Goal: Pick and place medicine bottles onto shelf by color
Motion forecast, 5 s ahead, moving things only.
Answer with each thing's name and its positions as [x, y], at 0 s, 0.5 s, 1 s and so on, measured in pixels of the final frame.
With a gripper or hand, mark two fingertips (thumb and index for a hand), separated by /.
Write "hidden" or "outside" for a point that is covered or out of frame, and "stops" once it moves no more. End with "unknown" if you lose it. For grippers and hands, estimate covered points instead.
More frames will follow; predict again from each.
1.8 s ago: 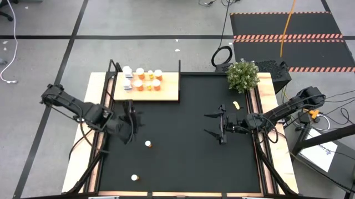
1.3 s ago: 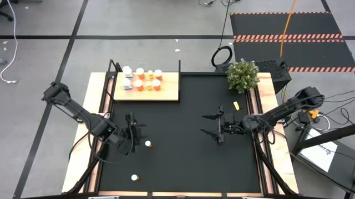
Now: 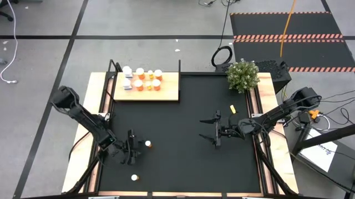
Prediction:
small amber bottle with white cap: [149, 144] [149, 144] [149, 144] [152, 142] [159, 140] [160, 136] [160, 135] [161, 135] [163, 135] stops
left gripper: [142, 153]/[143, 141] [145, 151]/[144, 141] [147, 149]/[146, 141] [152, 146]/[150, 140] [158, 144]/[157, 138] [160, 140]/[159, 134] [160, 139]/[159, 133] [160, 139]/[159, 133] stops
right gripper: [199, 134]/[200, 121] [199, 134]/[200, 121] [199, 133]/[200, 120] [186, 138]/[187, 123] [165, 143]/[166, 132] [160, 142]/[160, 130] [159, 138]/[159, 128] [158, 139]/[159, 129] [159, 139]/[160, 129] [160, 139]/[161, 129] [163, 139]/[163, 129]

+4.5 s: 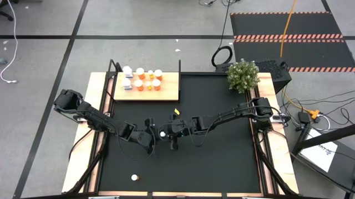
right gripper: [160, 139]/[161, 129] [163, 139]/[163, 129] [165, 139]/[165, 129] [167, 138]/[167, 129] [170, 138]/[168, 130] [171, 140]/[170, 130] [171, 139]/[170, 130] stops

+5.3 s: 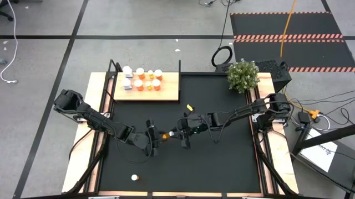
small amber bottle with white cap: [168, 135] [172, 117] [170, 88] [168, 67] [170, 70] [172, 72] [171, 72] [169, 74] [166, 77] [164, 78] [163, 78]
left gripper: [166, 140]/[164, 132] [163, 133]/[160, 122] [161, 129]/[156, 118] [159, 125]/[154, 115] [162, 114]/[158, 101] [166, 98]/[162, 85] [168, 85]/[165, 74] [164, 82]/[162, 71] [163, 85]/[161, 74] stops
right gripper: [171, 137]/[170, 131] [174, 119]/[173, 113] [172, 90]/[171, 85] [170, 67]/[169, 62] [172, 71]/[170, 66] [174, 73]/[172, 68] [173, 73]/[171, 68] [172, 75]/[169, 70] [169, 78]/[167, 73] [167, 80]/[164, 75] [166, 80]/[164, 75]

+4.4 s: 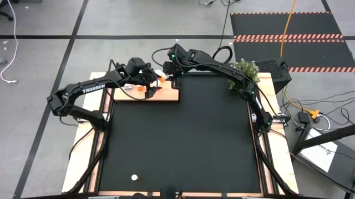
small amber bottle with white cap: [164, 78] [163, 78] [163, 78] [163, 78] [163, 78] [163, 79] [165, 80] [170, 80] [175, 81] [178, 81] [178, 83]
left gripper: [162, 88]/[161, 76] [163, 85]/[161, 76] [164, 83]/[161, 75] [164, 81]/[162, 75] [165, 81]/[162, 75] [166, 83]/[163, 77] [168, 85]/[165, 78] [171, 85]/[167, 77] [175, 84]/[169, 77] [177, 84]/[171, 77] [177, 86]/[172, 78]
right gripper: [167, 80]/[164, 75] [167, 80]/[164, 75] [166, 80]/[164, 75] [166, 80]/[164, 75] [166, 80]/[164, 75] [165, 83]/[165, 77] [166, 85]/[166, 79] [170, 85]/[171, 79] [174, 84]/[175, 78] [177, 85]/[177, 79] [177, 86]/[177, 80]

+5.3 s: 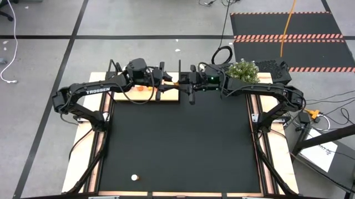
left gripper: [177, 87]/[173, 78] [176, 88]/[176, 78] [173, 89]/[174, 78] [164, 84]/[163, 73] [165, 85]/[164, 74] [169, 88]/[169, 77] [173, 90]/[173, 79] [175, 91]/[175, 80] [177, 92]/[177, 81] [177, 91]/[177, 81] [180, 93]/[179, 83]

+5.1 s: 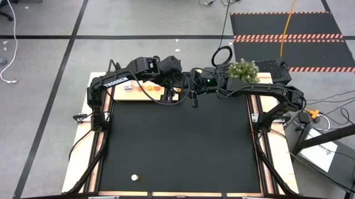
small amber bottle with white cap: [181, 90] [180, 90] [176, 81] [171, 73] [172, 72] hidden hidden hidden hidden hidden [169, 75]
left gripper: [180, 93]/[180, 83] [180, 92]/[179, 87] [176, 84]/[175, 78] [171, 76]/[171, 70] [172, 74]/[172, 69] [173, 75]/[173, 69] [171, 75]/[171, 69] [170, 76]/[170, 70] [170, 77]/[170, 69] [170, 74]/[169, 65] [163, 87]/[163, 76]
right gripper: [179, 92]/[179, 87] [179, 92]/[179, 87] [186, 92]/[186, 85] [192, 92]/[193, 83] [198, 86]/[201, 77] [199, 86]/[201, 76] [199, 86]/[201, 77] [199, 86]/[201, 77] [199, 86]/[201, 77] [199, 86]/[201, 77] [196, 93]/[198, 84]
hand on the left: outside outside outside [151, 198]/[148, 193] [151, 196]/[152, 186] [152, 191]/[152, 179] [150, 189]/[149, 177] [149, 190]/[147, 177] [148, 191]/[145, 179] [149, 193]/[150, 179] outside

